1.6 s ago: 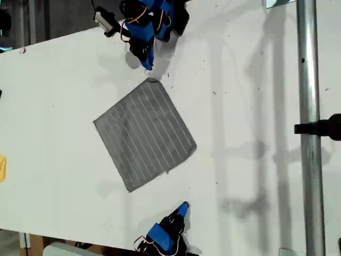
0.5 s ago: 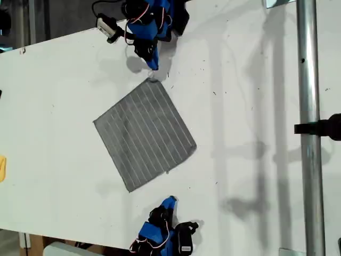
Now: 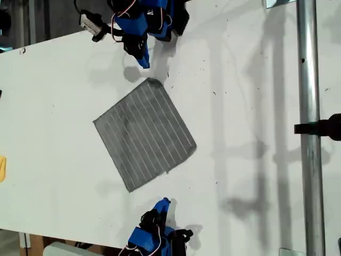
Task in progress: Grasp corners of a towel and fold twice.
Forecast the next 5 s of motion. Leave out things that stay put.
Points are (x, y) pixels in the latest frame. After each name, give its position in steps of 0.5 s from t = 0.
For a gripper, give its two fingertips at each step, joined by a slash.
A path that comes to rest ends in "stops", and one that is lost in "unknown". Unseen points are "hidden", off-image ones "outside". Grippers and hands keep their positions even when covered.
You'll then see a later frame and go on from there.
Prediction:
robot's left gripper: (168, 200)/(168, 199) (163, 184)/(162, 184) (163, 176)/(163, 176) (164, 175)/(164, 174) (164, 174)/(164, 174) (164, 175)/(164, 174) (164, 164)/(165, 163) (165, 150)/(175, 139) (177, 142)/(186, 132) (184, 150)/(193, 138) (181, 158)/(184, 152)
robot's right gripper: (145, 67)/(145, 67) (131, 71)/(131, 71) (135, 70)/(134, 50) (147, 70)/(146, 52) (151, 76)/(150, 60) (148, 81)/(148, 81) stops

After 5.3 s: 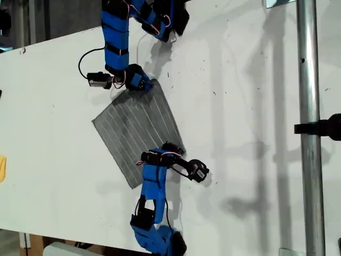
gray striped towel: (140, 132) (139, 136) (141, 136) (142, 136) (141, 136) (143, 136) (153, 138) (162, 139) (161, 141) (150, 145) (140, 149)
robot's left gripper: (180, 158)/(180, 157) (179, 166)/(180, 165) (175, 173)/(182, 160) (173, 164)/(182, 148) (181, 163)/(189, 149) (180, 161)/(180, 161) (182, 166)/(182, 165) (195, 172)/(196, 171) (211, 177)/(211, 176) (178, 173)/(178, 172) (143, 180)/(143, 179)
robot's right gripper: (148, 84)/(148, 83) (151, 86)/(151, 85) (151, 87)/(151, 87) (151, 87)/(151, 86) (151, 86)/(151, 86) (152, 86)/(152, 85) (159, 89)/(159, 89) (175, 92)/(175, 92) (187, 92)/(187, 92) (147, 106)/(147, 105) (109, 119)/(109, 118)

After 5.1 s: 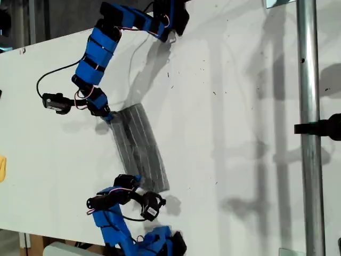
gray striped towel: (139, 149) (141, 149) (144, 149) (144, 150) (144, 151) (144, 152) (144, 152) (144, 152) (144, 152) (145, 152) (147, 147)
robot's left gripper: (141, 182)/(141, 181) (148, 184)/(149, 184) (164, 184)/(164, 183) (162, 191)/(165, 181) (159, 204)/(162, 187) (160, 205)/(160, 191) (177, 201)/(177, 197) (189, 207)/(189, 206) stops
robot's right gripper: (107, 118)/(107, 117) (120, 112)/(120, 111) (129, 111)/(129, 111) (132, 110)/(132, 110) (126, 97)/(125, 83) (125, 76)/(127, 60) (137, 66)/(142, 51) (136, 70)/(141, 51) (128, 98)/(130, 80) (134, 119)/(135, 104) (142, 111)/(142, 110)

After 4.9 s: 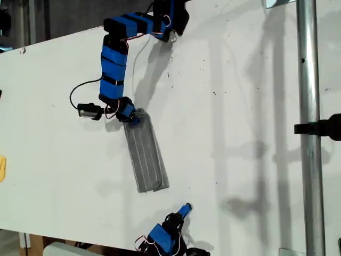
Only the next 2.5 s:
gray striped towel: (145, 150) (157, 126) (167, 105) (168, 110) (168, 115) (169, 118)
robot's left gripper: (189, 206)/(189, 206) (187, 205)/(187, 204) (187, 205)/(187, 204) (187, 205)/(187, 204) (185, 203)/(185, 203) (179, 200)/(180, 199)
robot's right gripper: (140, 115)/(140, 114) (145, 74)/(145, 73) (151, 92)/(151, 91) (160, 120)/(158, 113) (136, 120)/(136, 113) (146, 71)/(147, 70)

